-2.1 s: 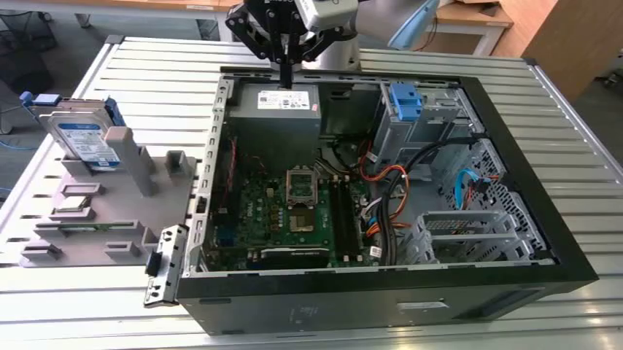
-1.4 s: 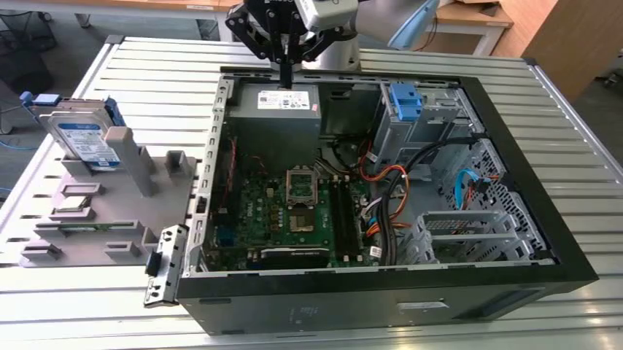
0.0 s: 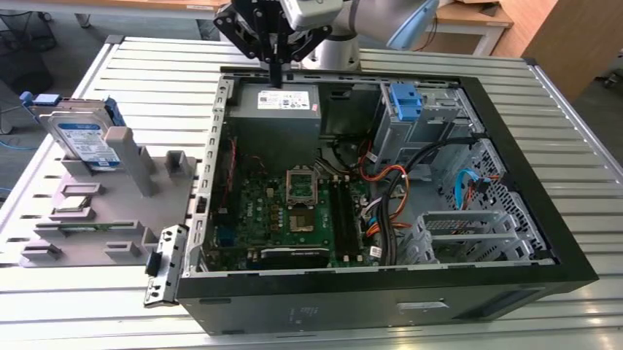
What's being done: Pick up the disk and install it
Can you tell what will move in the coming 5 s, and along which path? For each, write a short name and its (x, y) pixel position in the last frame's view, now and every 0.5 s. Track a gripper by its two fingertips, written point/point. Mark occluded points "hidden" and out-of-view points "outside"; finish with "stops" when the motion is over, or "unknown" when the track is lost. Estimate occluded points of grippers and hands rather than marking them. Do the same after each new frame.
gripper: (279, 87)/(278, 87) (276, 87)/(275, 87) (275, 87)/(274, 86) (274, 86)/(274, 86) (272, 86)/(271, 86) (268, 86)/(267, 86) (262, 86)/(262, 86) (256, 86)/(255, 86) (247, 86)/(246, 86) (239, 86)/(239, 86) (230, 87)/(230, 86)

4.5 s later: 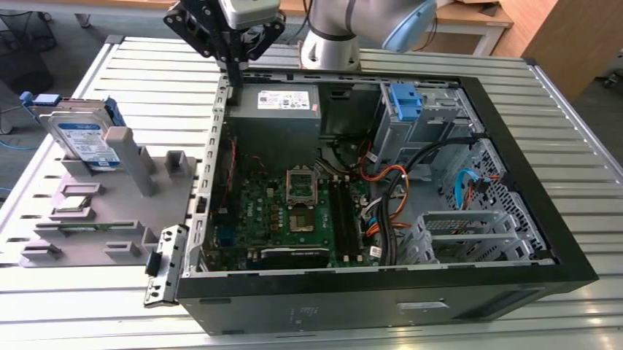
gripper: (239, 86)/(239, 86) (230, 87)/(230, 86) (221, 87)/(221, 87) (213, 87)/(212, 87) (203, 87)/(203, 87) (194, 87)/(194, 87) (184, 87)/(184, 87) (174, 87)/(173, 87) (164, 87)/(163, 87) (154, 88)/(154, 88) (145, 88)/(144, 88)

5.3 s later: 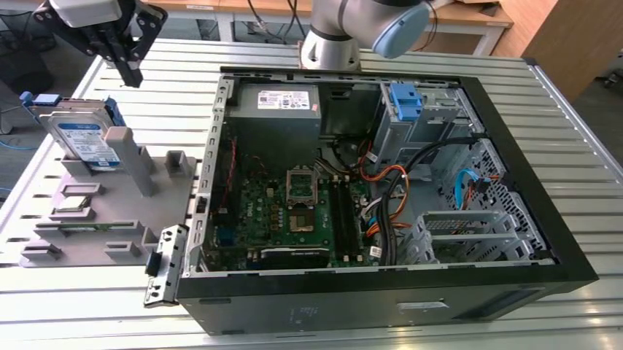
gripper: (139, 88)/(139, 88) (130, 88)/(129, 88) (122, 88)/(122, 88) (114, 89)/(113, 89) (112, 89)/(111, 89) (111, 89)/(110, 89) (110, 89)/(110, 89) (108, 89)/(108, 89) (101, 90)/(101, 90) (98, 92)/(98, 92) (92, 94)/(91, 94)

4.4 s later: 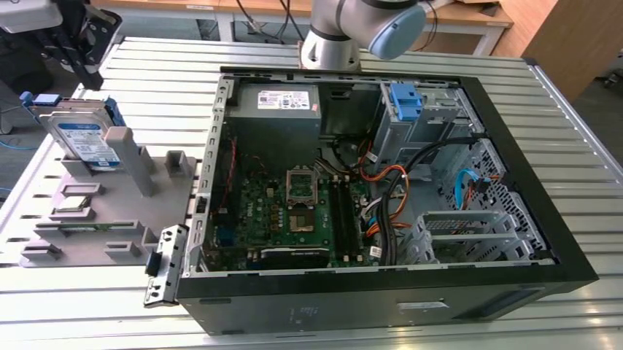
gripper: (99, 92)/(98, 92) (93, 94)/(93, 94) (87, 95)/(86, 95) (79, 96)/(79, 96) (72, 97)/(72, 97) (66, 97)/(66, 97) (65, 99)/(64, 99) (67, 99)/(67, 99) (65, 100)/(65, 100) stops

